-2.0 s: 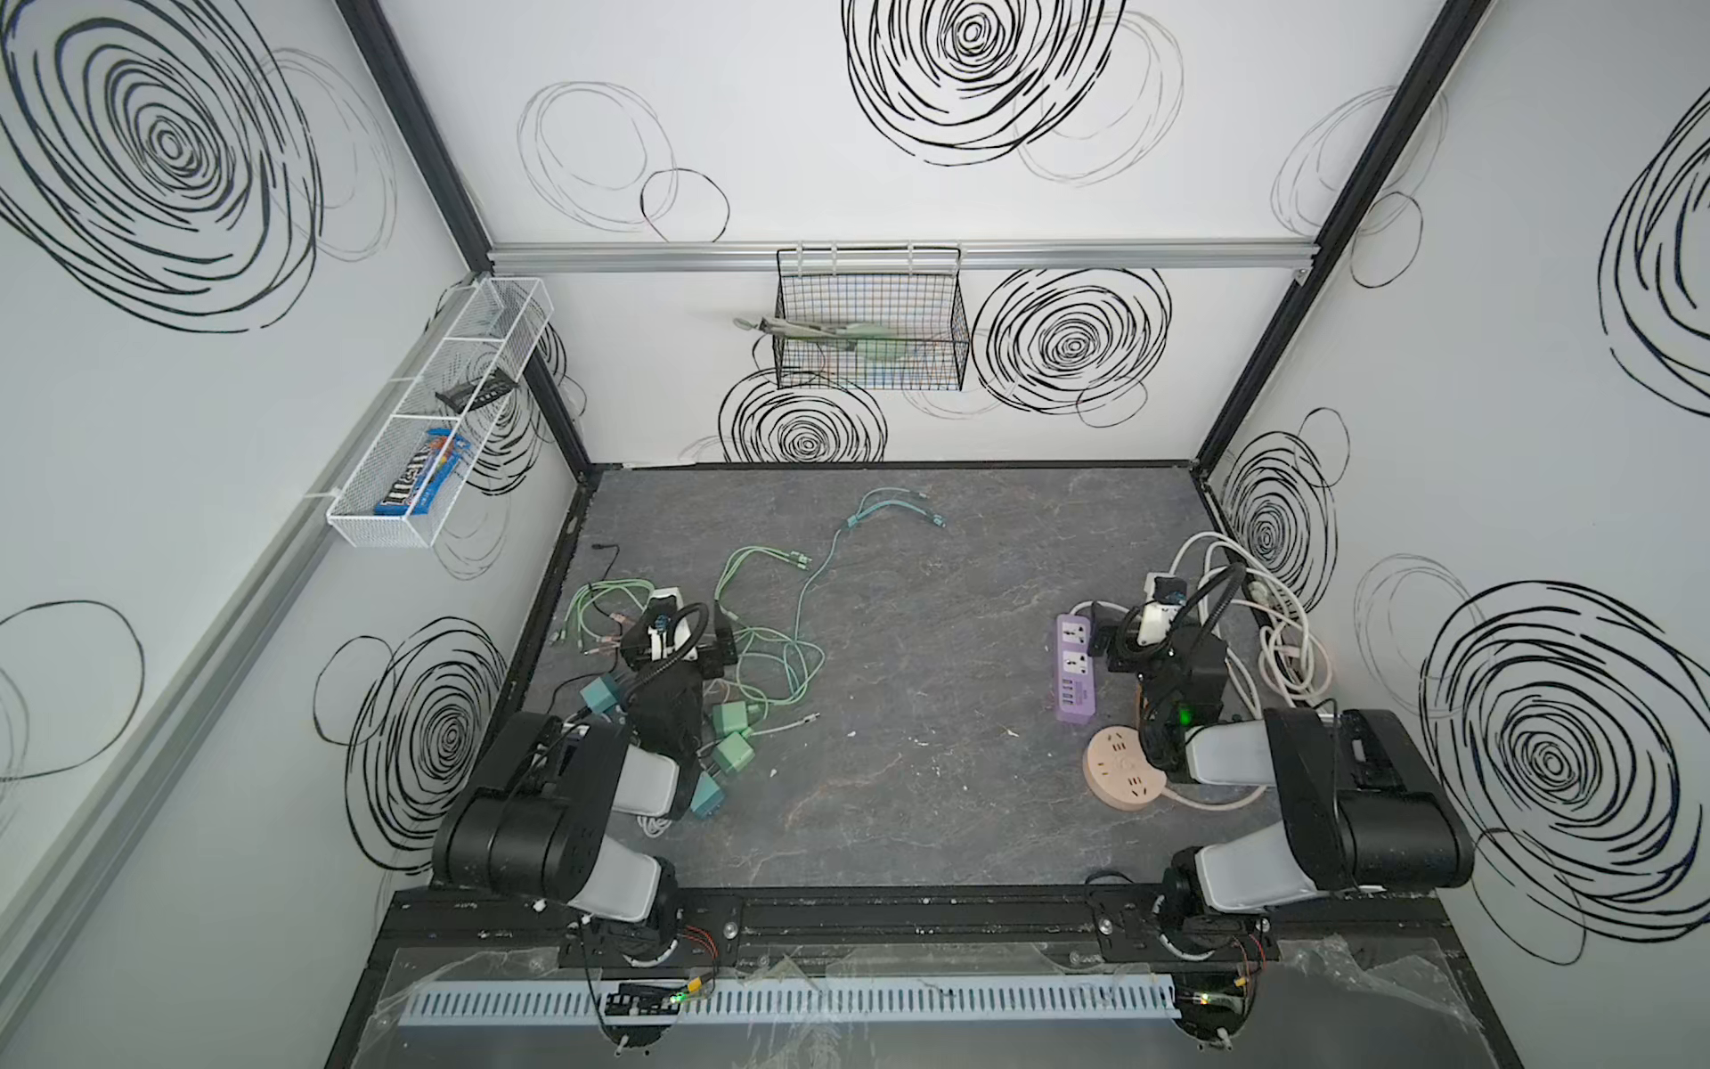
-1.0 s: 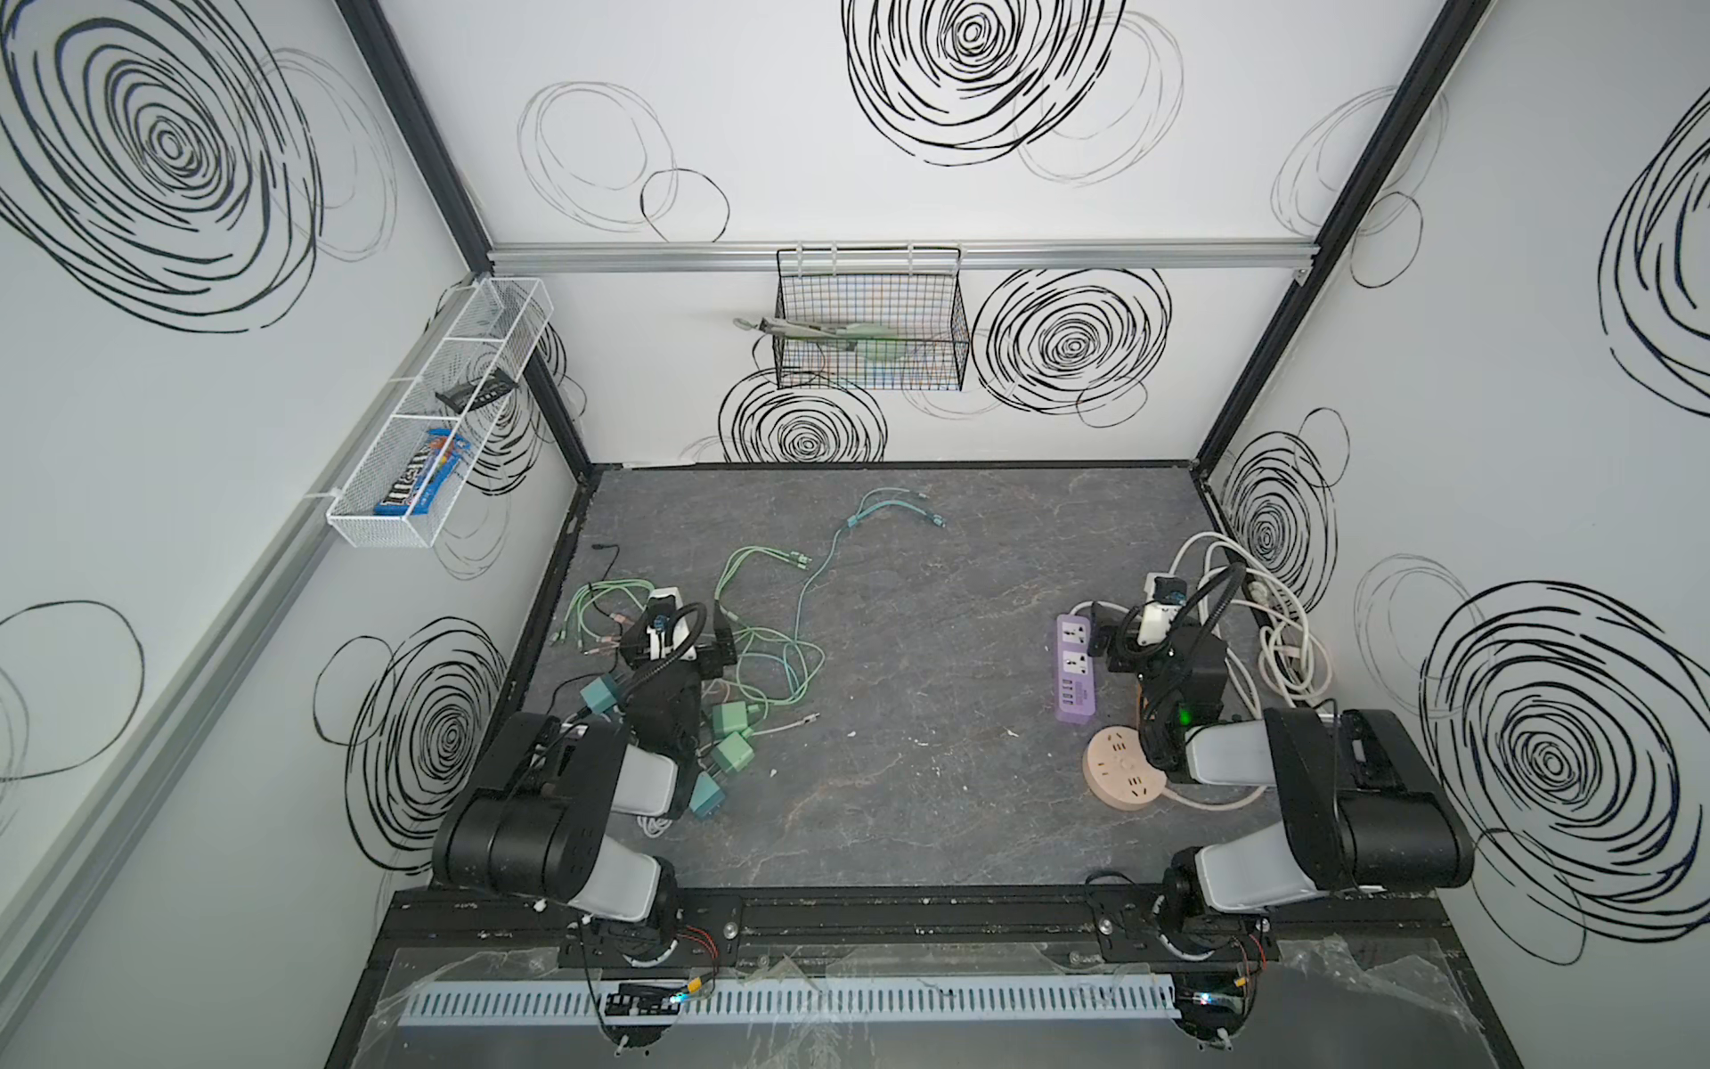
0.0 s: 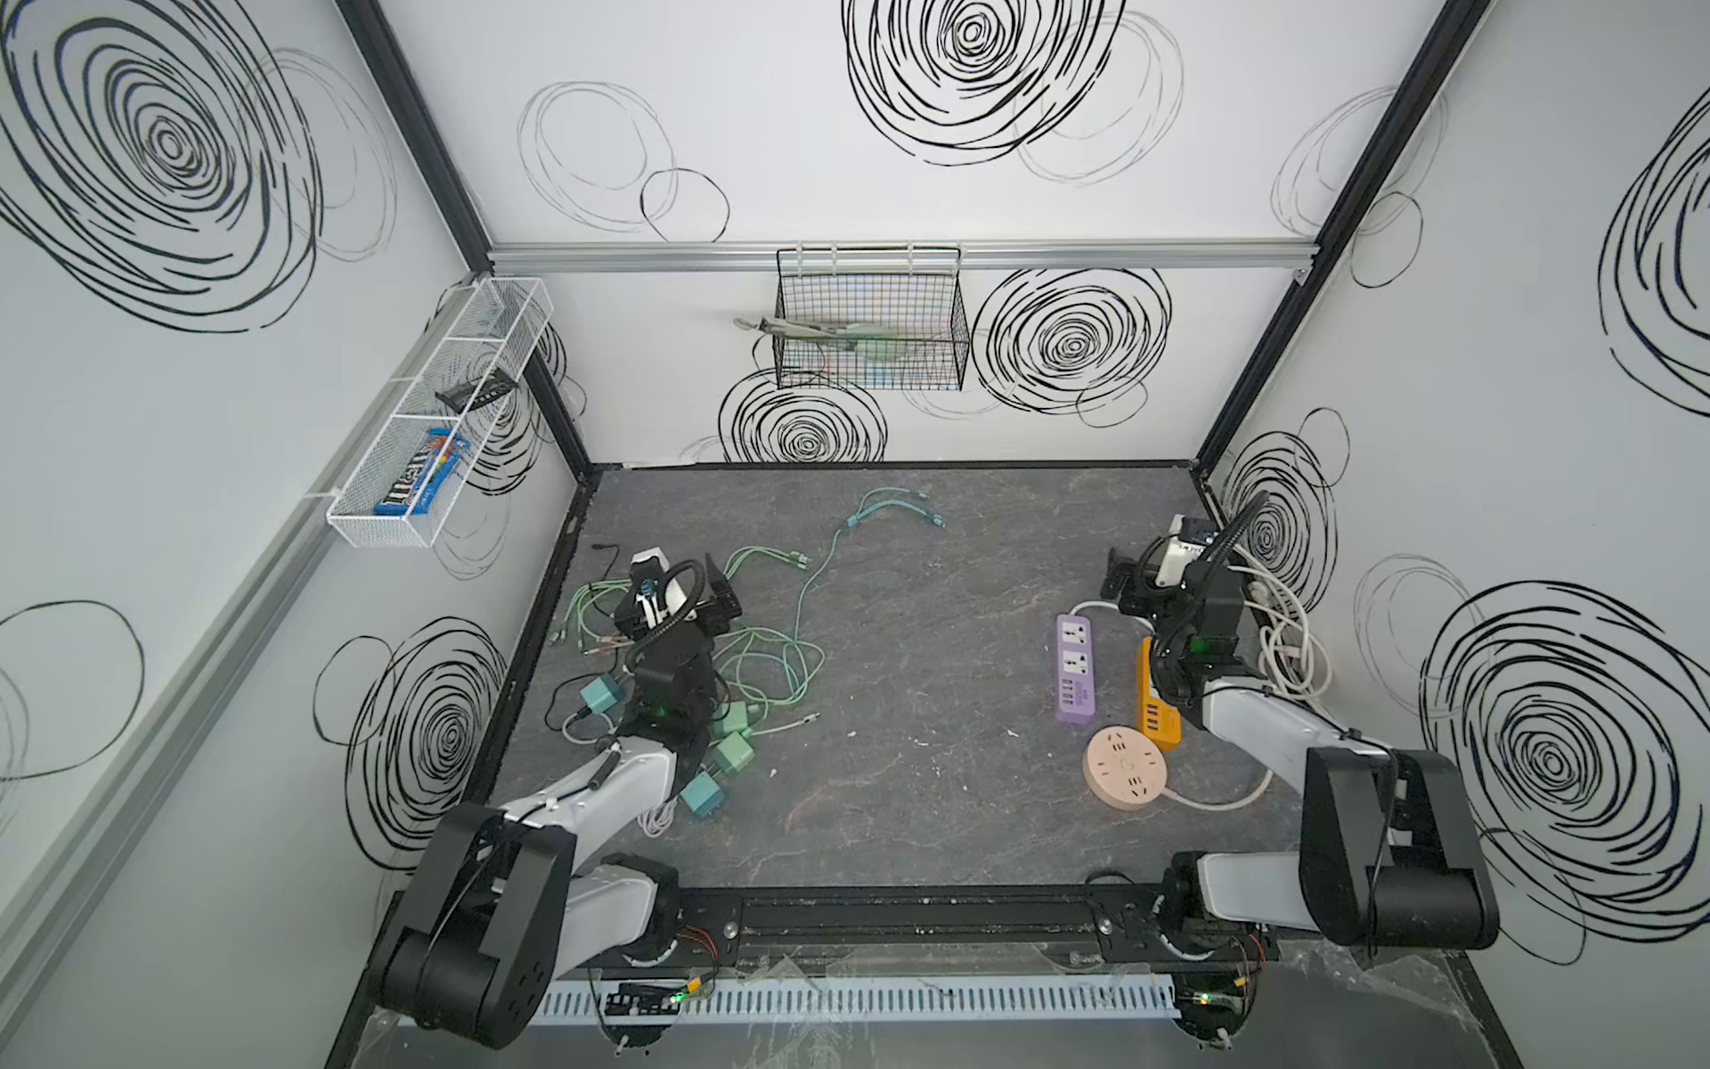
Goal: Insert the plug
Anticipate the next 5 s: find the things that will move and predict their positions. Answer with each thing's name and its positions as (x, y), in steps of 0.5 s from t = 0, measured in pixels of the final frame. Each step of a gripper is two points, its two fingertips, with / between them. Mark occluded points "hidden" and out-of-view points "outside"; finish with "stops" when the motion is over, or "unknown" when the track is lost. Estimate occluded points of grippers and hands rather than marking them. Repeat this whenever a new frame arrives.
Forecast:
purple power strip: (1074, 668) (1074, 668) (1074, 668) (1061, 668) (1002, 660) hidden hidden (999, 636) (990, 638) (953, 639) (907, 632)
robot's left gripper: (642, 580)/(708, 558) (770, 606)/(829, 595) (766, 618)/(826, 607) (767, 624)/(827, 614) (784, 643)/(842, 637) (783, 645)/(841, 638) (793, 634)/(850, 624) (772, 631)/(828, 617) (754, 632)/(809, 614) stops
robot's right gripper: (1115, 550)/(1177, 562) (1122, 570)/(1173, 602) (1063, 632)/(1116, 656) (1016, 666)/(1073, 678) (935, 677)/(988, 689) (908, 653)/(957, 656) (956, 609)/(996, 575) (989, 648)/(1001, 596) (987, 659)/(993, 617) (934, 650)/(940, 621) (884, 640)/(891, 612)

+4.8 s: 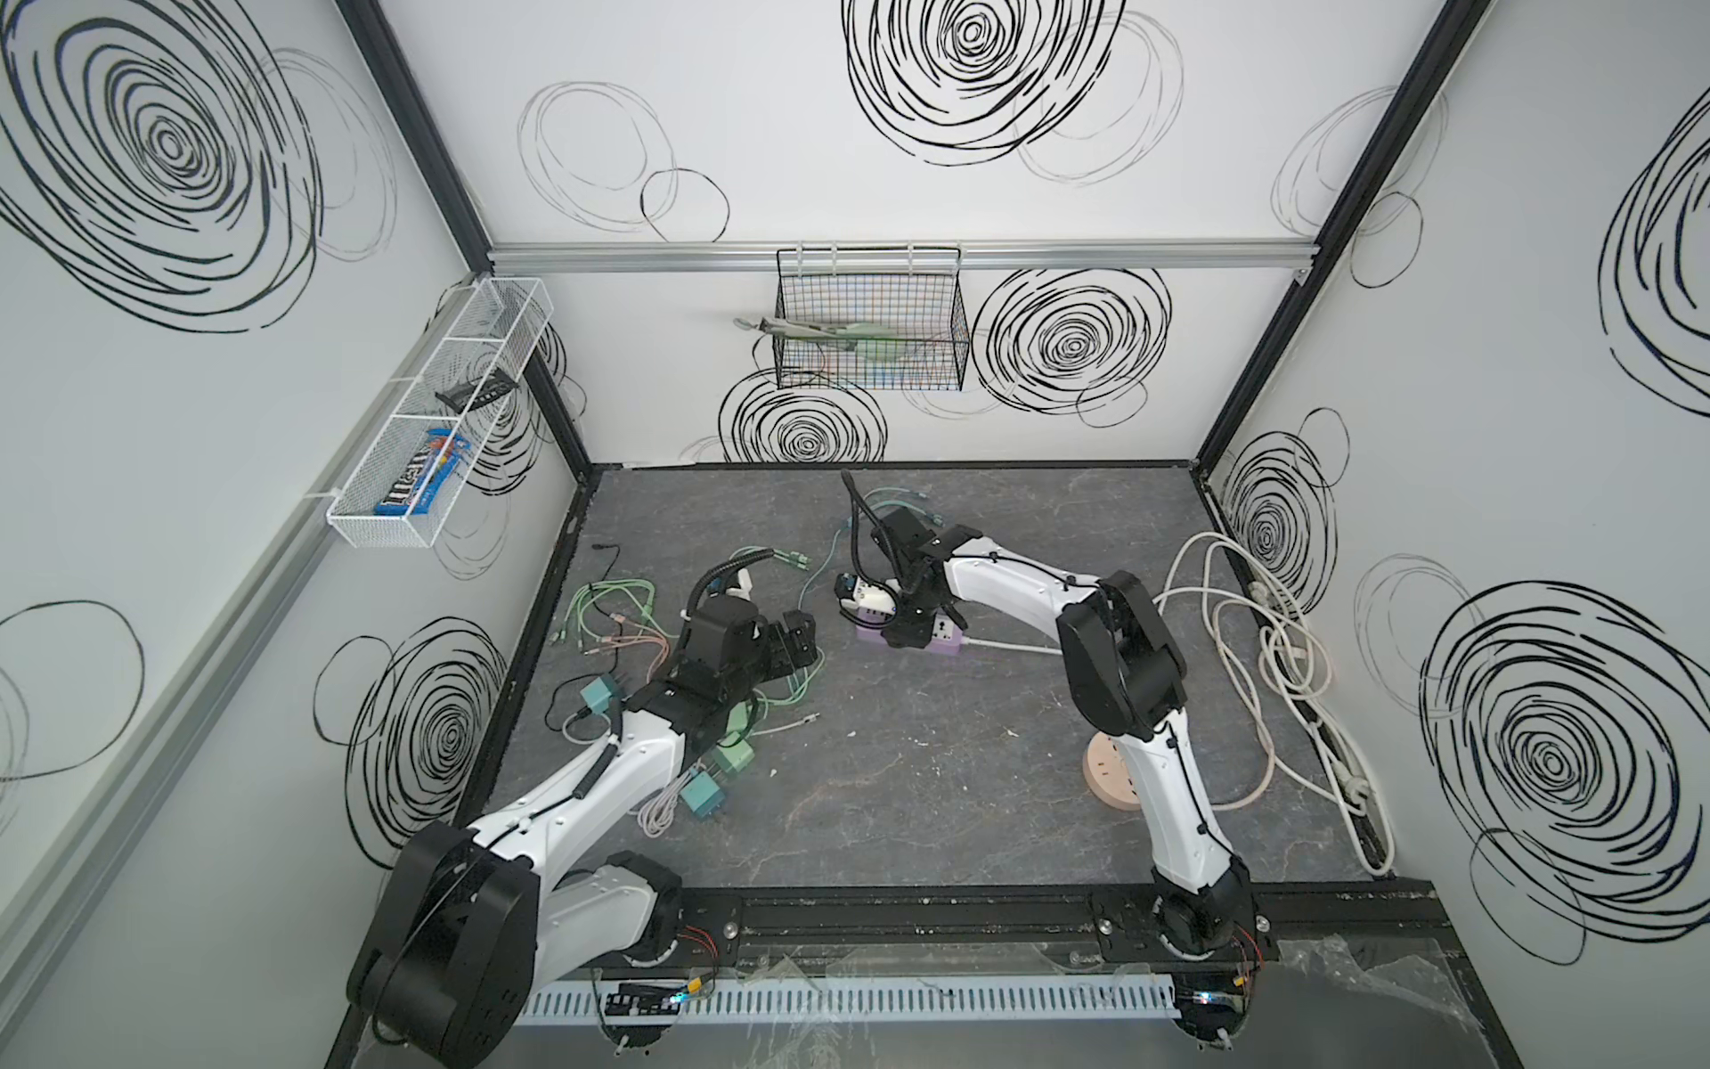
orange power strip: hidden (1160, 692) (1160, 692) (1160, 692) (1160, 692) (1160, 692) (1158, 692) (1140, 687) (1083, 702) (1029, 714) (981, 713)
robot's left gripper: (757, 638)/(811, 621) (757, 640)/(811, 622) (755, 640)/(810, 622) (769, 636)/(825, 620) (783, 631)/(839, 617) (784, 633)/(841, 620) (787, 634)/(844, 622) (787, 633)/(843, 621) (788, 631)/(844, 618) (788, 635)/(843, 623) (809, 649)/(867, 642)
robot's right gripper: (893, 644)/(899, 616) (889, 639)/(893, 610) (910, 663)/(911, 612) (917, 623)/(952, 573) (1070, 565)/(1134, 572) (1155, 625)/(1207, 667) (1130, 670)/(1180, 713) (1119, 684)/(1150, 707) (1055, 701)/(1082, 721) (1007, 711)/(1029, 737) (953, 709)/(974, 734)

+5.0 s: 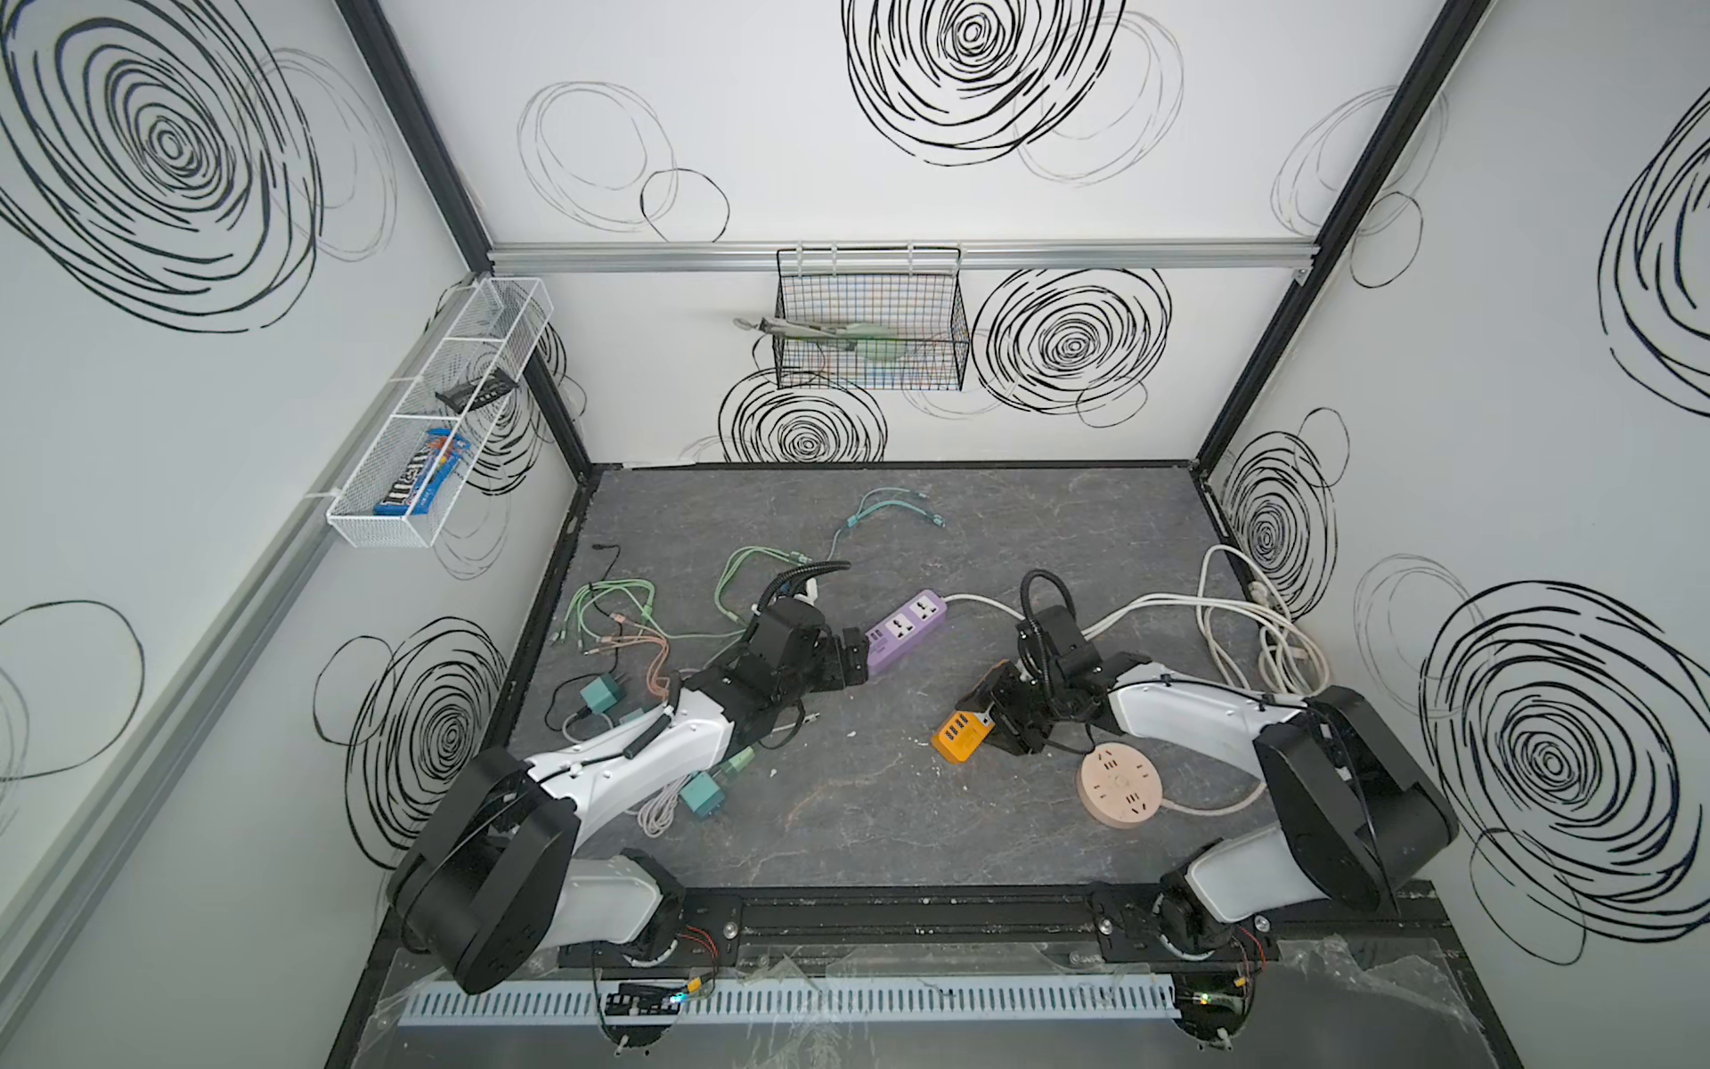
robot's left gripper: (808, 649)/(865, 641) (807, 652)/(866, 647) (822, 659)/(884, 665) (826, 669)/(888, 677) (815, 666)/(878, 671) (824, 664)/(884, 666) (812, 660)/(872, 658) (789, 647)/(850, 641) (745, 652)/(808, 639) (719, 721)/(784, 709) (749, 760)/(813, 756)
robot's right gripper: (958, 709)/(978, 735) (920, 693)/(954, 732) (966, 615)/(1004, 645) (969, 623)/(1010, 639) (980, 664)/(1021, 685) (965, 599)/(1001, 619) (953, 584)/(990, 576) (981, 612)/(995, 603) (997, 641)/(1027, 624) (1006, 562)/(1064, 546) (1026, 551)/(1087, 539)

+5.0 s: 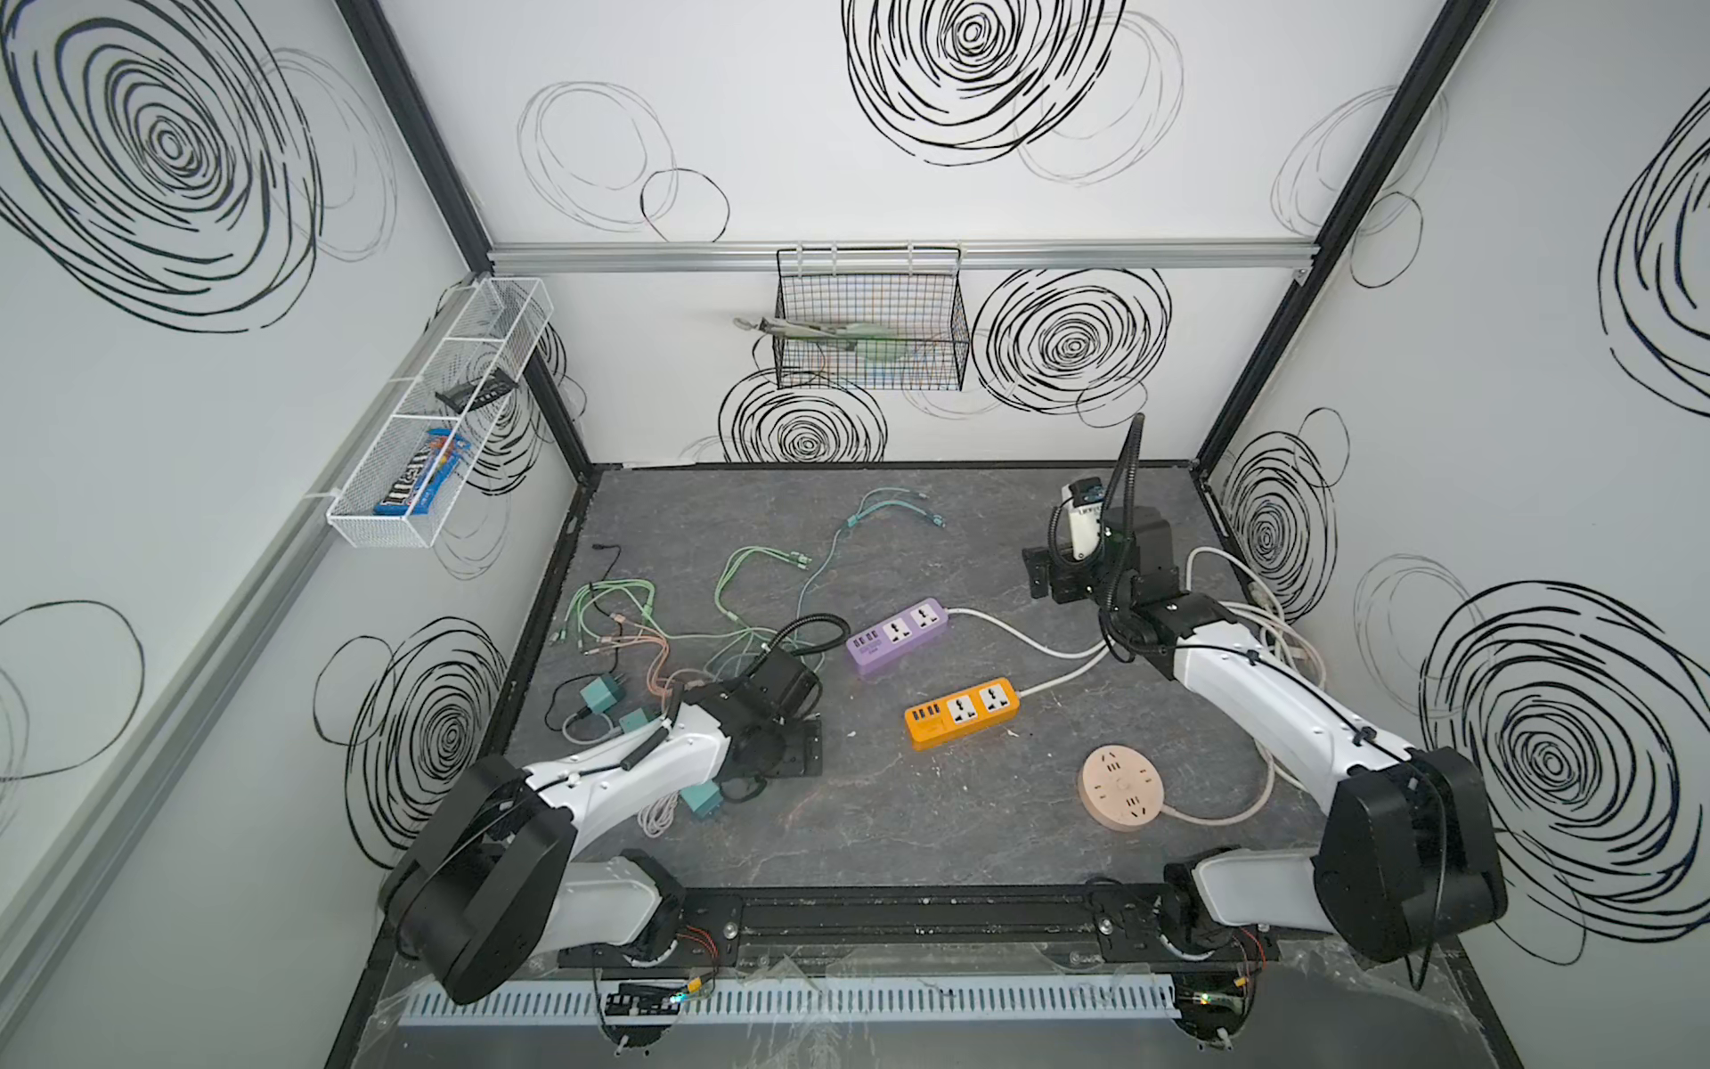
light green plug with cable: hidden hidden hidden (775, 452) (778, 444) (766, 443) (756, 469) (801, 484) (891, 486) (949, 502) (984, 527)
robot's left gripper: (749, 760)/(813, 756) (763, 769)/(799, 769) (768, 660)/(798, 659) (762, 488)/(795, 487) (775, 447)/(808, 449) (766, 448)/(798, 449) (744, 484)/(775, 484) (785, 493)/(815, 497) (892, 509)/(921, 521) (959, 427)/(988, 436) (991, 502)/(1014, 511)
robot's right gripper: (1026, 551)/(1087, 539) (1025, 551)/(1086, 539) (1008, 546)/(1065, 535) (926, 570)/(962, 539) (827, 597)/(855, 559) (780, 591)/(797, 577) (805, 515)/(806, 514) (896, 413)/(897, 413) (1024, 360)/(1025, 359) (1109, 292)/(1110, 291) (1089, 478)/(1120, 482)

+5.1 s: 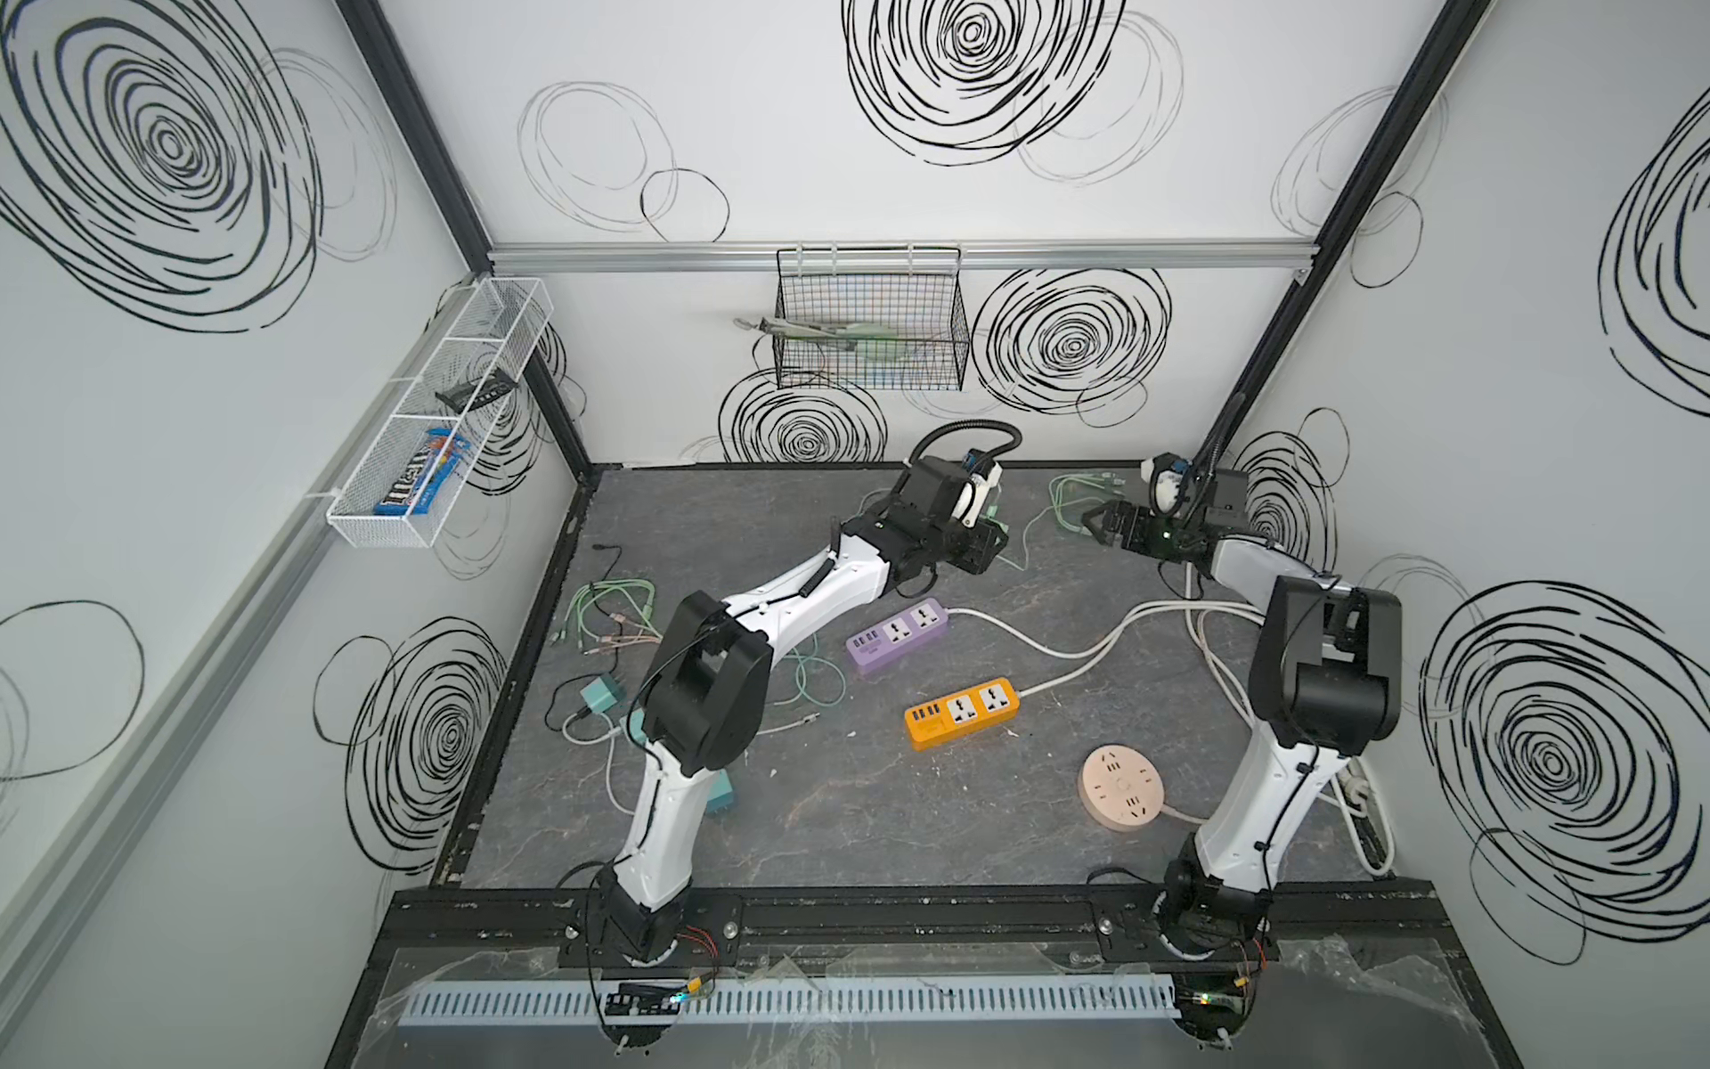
light green plug with cable: (991, 532) (1002, 543) (978, 556) (984, 562) (992, 566) (997, 567) (1007, 561) (1028, 557) (1029, 563) (1017, 567) (994, 578)
robot's left gripper: (985, 528)/(1008, 538) (994, 544)/(1009, 563) (975, 551)/(982, 576) (979, 546)/(982, 574) (984, 556)/(985, 585) (982, 558)/(984, 587) (969, 532)/(983, 592) (905, 542)/(927, 555) (913, 581)/(926, 586) (956, 616)/(967, 623) (900, 576)/(929, 587)
robot's right gripper: (1087, 515)/(1128, 525) (1084, 498)/(1122, 511) (1030, 543)/(1052, 552) (1013, 556)/(1030, 560) (986, 570)/(998, 572) (968, 564)/(980, 566) (979, 564)/(987, 565) (1033, 549)/(1042, 551) (1026, 557)/(1035, 559) (1008, 565)/(1017, 562) (995, 589)/(1000, 577)

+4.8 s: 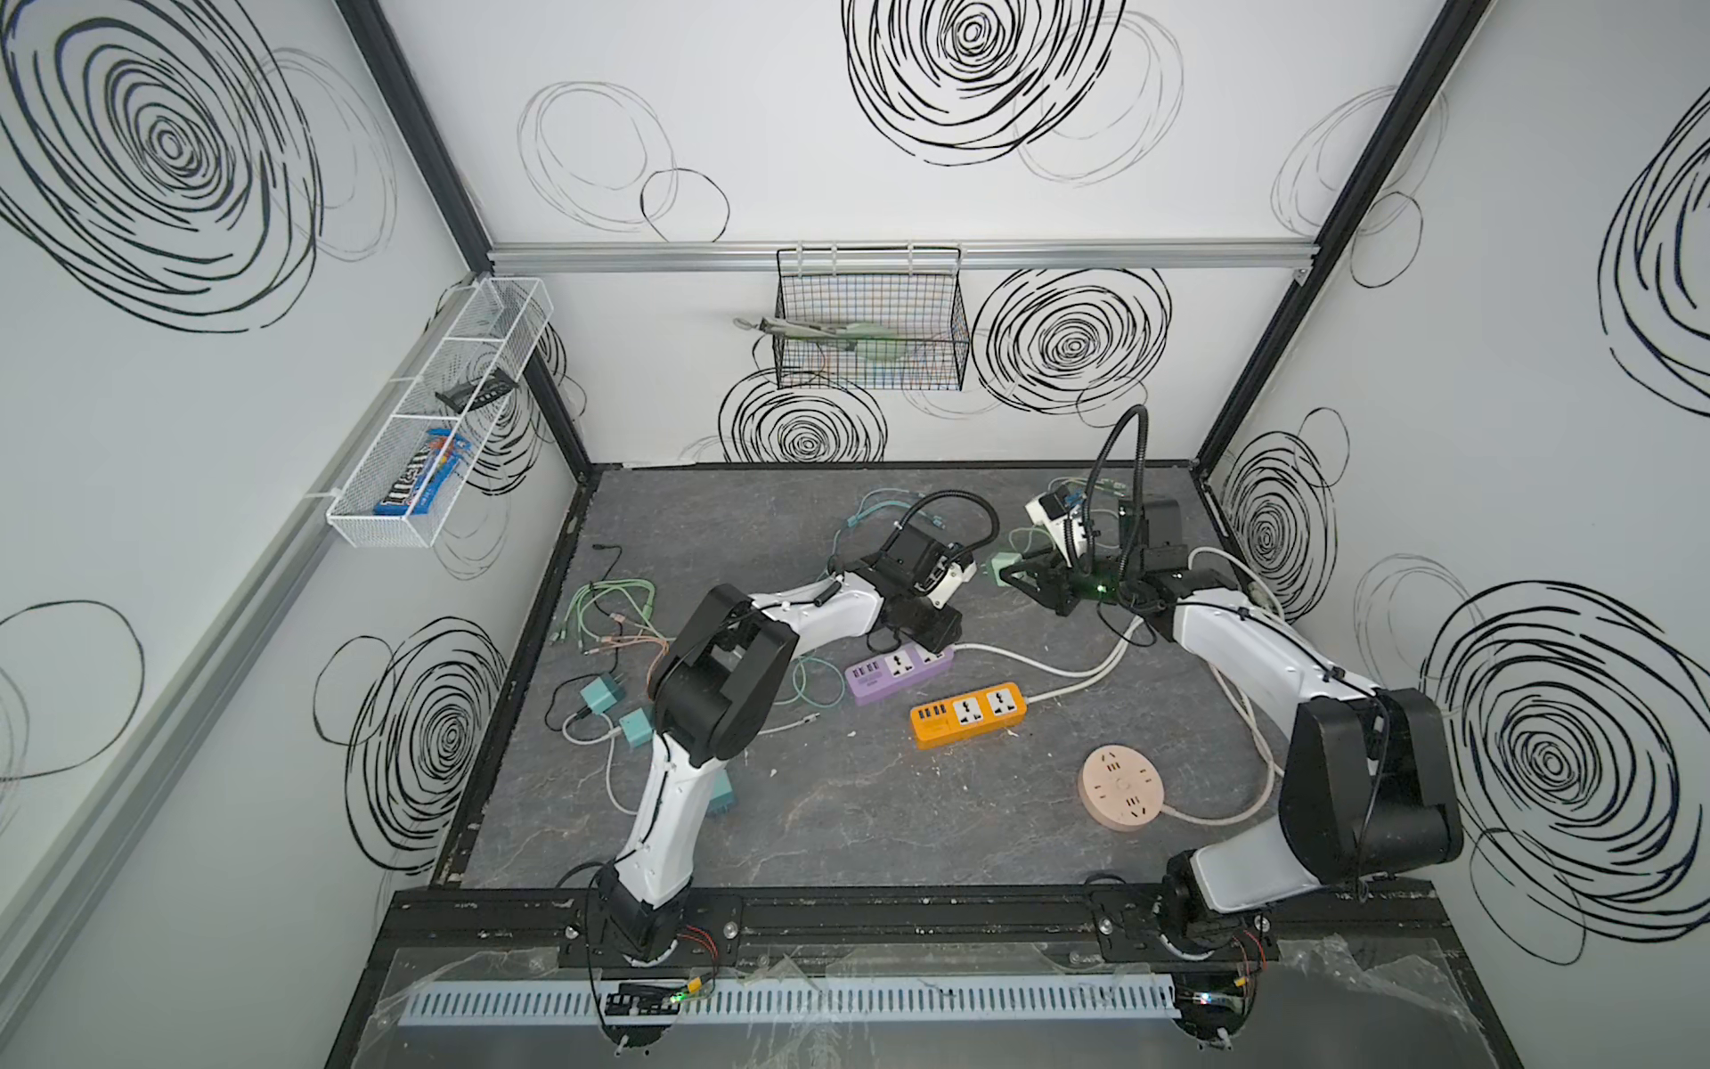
purple power strip: (898, 668) (898, 668) (898, 668) (898, 668) (898, 668) (897, 669) (895, 671) (893, 673) (892, 673) (907, 651) (921, 625)
light green plug with cable: (1007, 567) (974, 595) (947, 621) (937, 637) (934, 641) (935, 641) hidden hidden hidden hidden hidden
robot's left gripper: (942, 621)/(960, 634) (834, 573)/(876, 578) (728, 574)/(791, 566) (705, 588)/(767, 577) (696, 597)/(759, 584) (696, 597)/(759, 584) (698, 597)/(761, 584) (703, 599)/(765, 587) (706, 601)/(768, 589) (713, 602)/(774, 591) (754, 606)/(815, 602)
robot's right gripper: (1001, 573)/(1009, 565) (973, 602)/(975, 588) (948, 638)/(945, 624) (945, 644)/(942, 630) (941, 647)/(938, 632) (945, 649)/(942, 634) (946, 655)/(943, 639) (935, 667)/(930, 651) (931, 674)/(927, 660) (933, 667)/(930, 653) (965, 626)/(964, 612)

